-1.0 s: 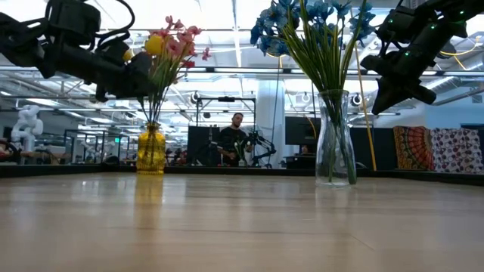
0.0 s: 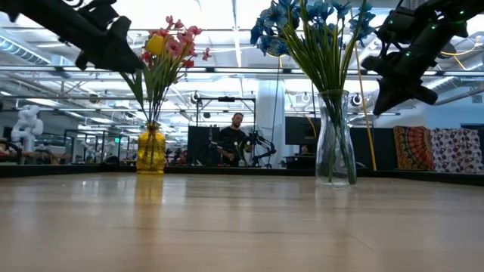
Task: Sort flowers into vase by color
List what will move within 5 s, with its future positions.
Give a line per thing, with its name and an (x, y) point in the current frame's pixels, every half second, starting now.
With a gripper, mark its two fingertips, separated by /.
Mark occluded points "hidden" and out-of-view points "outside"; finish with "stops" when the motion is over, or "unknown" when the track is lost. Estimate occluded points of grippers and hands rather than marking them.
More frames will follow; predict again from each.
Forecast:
robot's left gripper: (136, 70)/(144, 66) (152, 67)/(154, 56) (138, 104)/(140, 98) (141, 81)/(131, 74) (133, 77)/(124, 70) (127, 68)/(119, 60) stops
robot's right gripper: (374, 116)/(374, 116) (380, 119)/(380, 119) (380, 119)/(380, 119) (380, 119)/(380, 119) (380, 112)/(380, 112) (382, 86)/(382, 86) (364, 64)/(364, 64) (365, 72)/(365, 72) (379, 61)/(379, 61) (386, 69)/(386, 69) (384, 66)/(384, 66)

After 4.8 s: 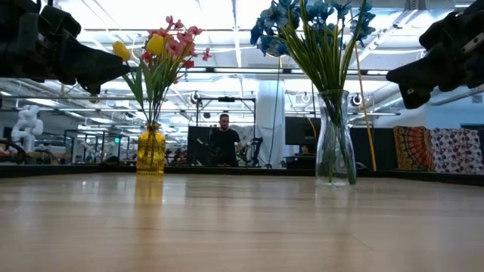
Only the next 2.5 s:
robot's right gripper: (388, 78)/(388, 78) (385, 67)/(385, 67) stops

